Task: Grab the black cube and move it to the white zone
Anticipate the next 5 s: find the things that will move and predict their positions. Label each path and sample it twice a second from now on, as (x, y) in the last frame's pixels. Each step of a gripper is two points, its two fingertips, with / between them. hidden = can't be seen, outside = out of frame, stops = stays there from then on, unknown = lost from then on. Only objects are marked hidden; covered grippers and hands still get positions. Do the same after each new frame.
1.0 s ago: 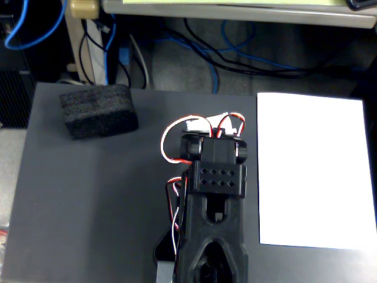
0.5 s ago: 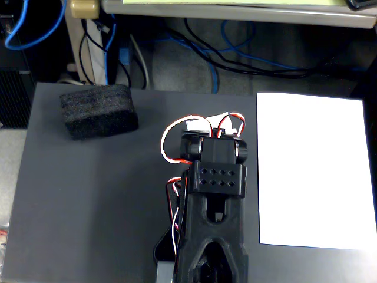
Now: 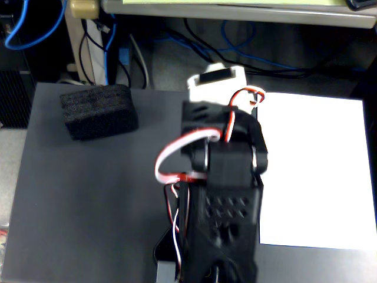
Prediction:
black foam cube: (99, 112) (99, 112) (99, 113) (98, 113) (100, 116) (128, 109) (201, 38) hidden (296, 73) (327, 100) (323, 125)
robot gripper: (217, 91)/(216, 65) (134, 110)/(120, 80) (128, 112)/(112, 84) (121, 114)/(104, 88) (118, 121)/(101, 96) (145, 123)/(132, 96) (223, 62)/(224, 31) (261, 107)/(271, 77) (288, 91)/(303, 62) (313, 117)/(332, 92) (308, 137)/(331, 109)

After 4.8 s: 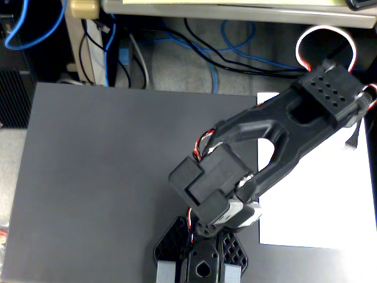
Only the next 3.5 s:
robot gripper: (309, 137)/(327, 112) (307, 138)/(337, 104) (316, 124)/(342, 90) (324, 110)/(347, 76) (255, 63)/(261, 32) (203, 53)/(198, 29) (203, 113)/(200, 98) (203, 160)/(201, 153)

